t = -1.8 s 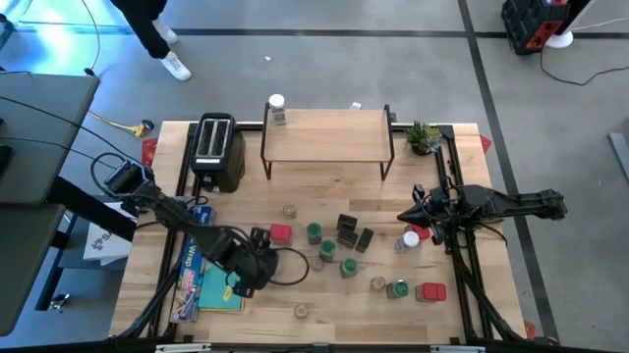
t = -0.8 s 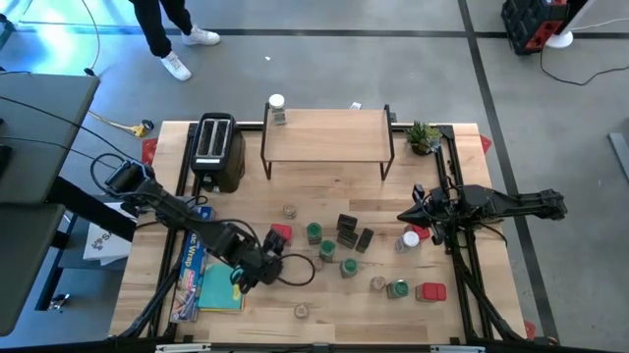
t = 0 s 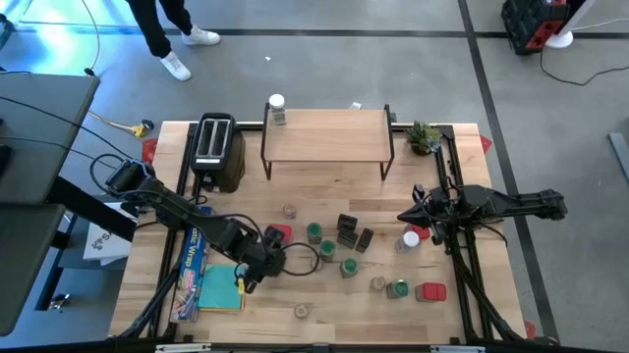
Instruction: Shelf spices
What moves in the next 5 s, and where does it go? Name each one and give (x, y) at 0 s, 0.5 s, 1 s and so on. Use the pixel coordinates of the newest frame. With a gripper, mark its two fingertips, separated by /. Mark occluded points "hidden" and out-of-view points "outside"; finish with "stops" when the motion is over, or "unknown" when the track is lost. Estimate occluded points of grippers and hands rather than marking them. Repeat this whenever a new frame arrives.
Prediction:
robot's left gripper: (278, 258)/(271, 272) (263, 253)/(265, 268) (264, 251)/(266, 265) (258, 244)/(262, 258) (259, 243)/(264, 256) (261, 245)/(266, 259) (263, 248)/(267, 262) (262, 251)/(266, 266) (263, 252)/(257, 269) (266, 252)/(263, 269) (268, 252)/(264, 269)

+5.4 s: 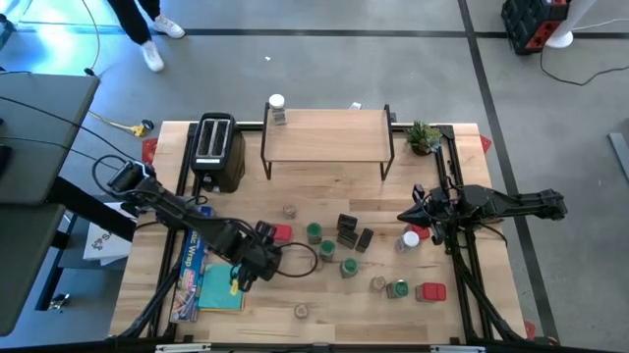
white-capped spice jar: hidden hidden hidden (282, 238) (283, 190) (281, 151) (278, 139) (276, 132) stops
robot's left gripper: (269, 251)/(262, 267) (269, 255)/(259, 269) (268, 256)/(257, 267) (267, 247)/(260, 260) (280, 172)/(279, 187) (274, 127)/(275, 141) (272, 121)/(273, 136) (279, 113)/(278, 130) (271, 118)/(272, 135) (261, 130)/(261, 134) (265, 120)/(265, 121)

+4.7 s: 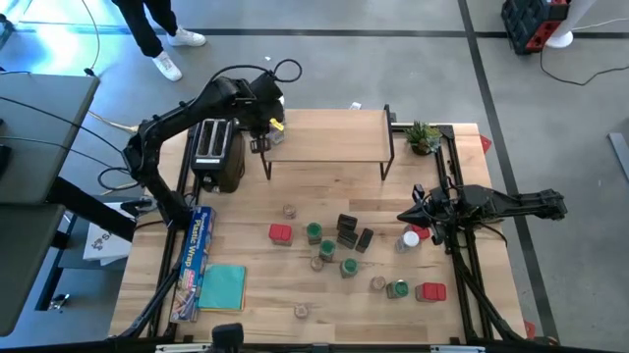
robot's left gripper: (265, 128)/(265, 129) (262, 116)/(262, 117) (261, 129)/(261, 130) (266, 122)/(266, 123) (264, 127)/(265, 128) (277, 141)/(277, 141) (275, 131)/(275, 131) (279, 128)/(279, 128) (282, 129)/(282, 129) (272, 175)/(272, 175) (273, 212)/(273, 212)

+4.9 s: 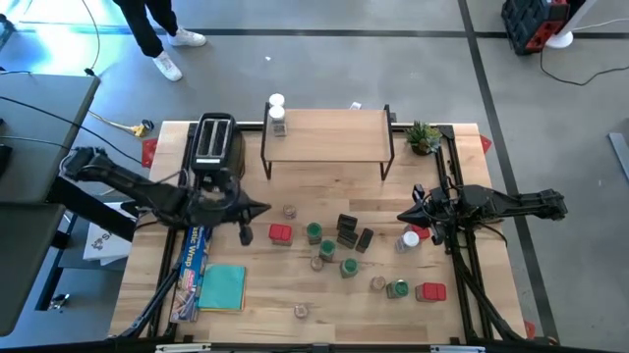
white-capped spice jar: (406, 242) (406, 242) (406, 242) (406, 242) (406, 242) hidden hidden hidden hidden hidden (342, 191)
robot's right gripper: (398, 218)/(398, 218) (406, 200)/(406, 200) (382, 216)/(382, 216) (384, 213)/(385, 213) (404, 243)/(413, 233) (407, 246)/(423, 234) (403, 247)/(420, 239) (401, 247)/(417, 241) (402, 245)/(412, 240) (394, 246)/(402, 238) (347, 193)/(352, 181)

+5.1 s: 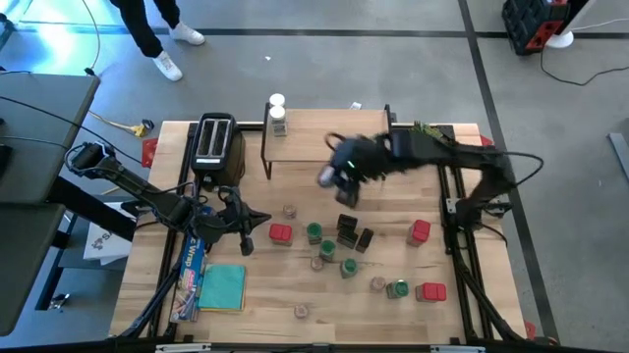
white-capped spice jar: (327, 176) (318, 154) (320, 142) stops
robot's left gripper: (271, 217)/(271, 217) (280, 208)/(280, 208) (284, 184)/(286, 189) (284, 181)/(286, 187) (285, 182)/(287, 188) (285, 183)/(287, 189) (285, 190)/(286, 196) (282, 195)/(284, 202) stops
robot's right gripper: (335, 181)/(340, 168) (328, 160)/(329, 148) (331, 148)/(332, 136) (327, 148)/(328, 136) (321, 148)/(322, 135) (315, 145)/(316, 129) (323, 148)/(326, 131) (329, 166)/(336, 151) (305, 177)/(309, 167) (317, 153)/(317, 152) (325, 146)/(326, 146)

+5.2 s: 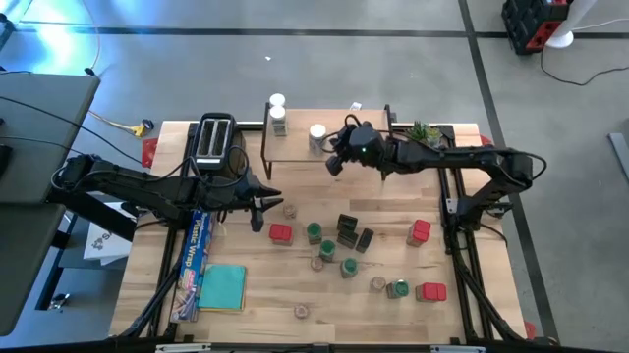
white-capped spice jar: (317, 140) (317, 140) (317, 139) (317, 134) (313, 132) (309, 133) (304, 134) (297, 135) (281, 134) stops
robot's left gripper: (281, 193)/(283, 200) (281, 193)/(283, 199) (281, 193)/(283, 199) (281, 193)/(283, 199) (280, 189)/(282, 195) (274, 182)/(277, 188) (271, 181)/(273, 187) stops
robot's right gripper: (329, 142)/(329, 141) (322, 150)/(323, 149) (327, 139)/(328, 139) (327, 137)/(328, 137) (322, 131)/(323, 130) (312, 132)/(312, 131) (313, 140)/(313, 139) (306, 141)/(306, 141) (288, 141)/(288, 141) (288, 140)/(288, 140) (289, 131)/(289, 131)

